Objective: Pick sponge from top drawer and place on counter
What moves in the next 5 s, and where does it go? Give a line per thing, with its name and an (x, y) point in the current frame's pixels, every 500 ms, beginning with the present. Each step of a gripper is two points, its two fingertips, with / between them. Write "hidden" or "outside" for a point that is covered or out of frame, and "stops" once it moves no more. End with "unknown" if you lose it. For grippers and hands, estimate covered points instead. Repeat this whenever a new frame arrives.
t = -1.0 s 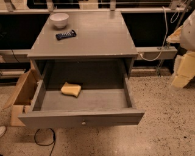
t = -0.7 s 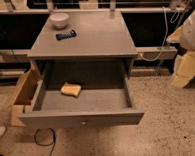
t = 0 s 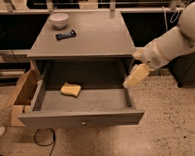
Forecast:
yellow sponge: (71, 90) (71, 90) (71, 90) (71, 90) (71, 90) (71, 90) (71, 90) (68, 90) (67, 90) (74, 86) (88, 79)
robot gripper with yellow fingers: (125, 86)/(133, 55) (112, 85)/(122, 58) (108, 88)/(119, 62) (97, 97)/(108, 74) (87, 100)/(98, 80) (79, 101)/(90, 82) (73, 101)/(83, 84) (70, 97)/(76, 85) (69, 94)/(73, 86) (76, 91)/(79, 83) (91, 84)/(94, 74)

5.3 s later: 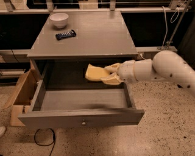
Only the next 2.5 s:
yellow sponge: (97, 73) (111, 58) (117, 46) (115, 44) stops
robot gripper with yellow fingers: (101, 79)/(104, 69) (114, 64)/(118, 54) (119, 51)/(123, 43) (116, 48)/(121, 42) stops

